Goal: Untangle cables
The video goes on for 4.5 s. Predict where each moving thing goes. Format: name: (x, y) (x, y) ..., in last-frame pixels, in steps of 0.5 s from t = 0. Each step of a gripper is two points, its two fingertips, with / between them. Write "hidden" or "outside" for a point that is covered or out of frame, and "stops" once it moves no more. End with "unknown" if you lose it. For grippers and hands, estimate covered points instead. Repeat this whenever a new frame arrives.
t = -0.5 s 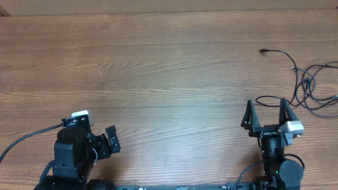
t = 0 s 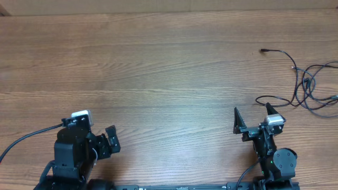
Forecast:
robot's left gripper: (83, 134)/(114, 128) (83, 134)/(114, 128) (83, 134)/(114, 128) (81, 124)/(112, 118) (85, 107)/(115, 106) (94, 108)/(124, 111) stops

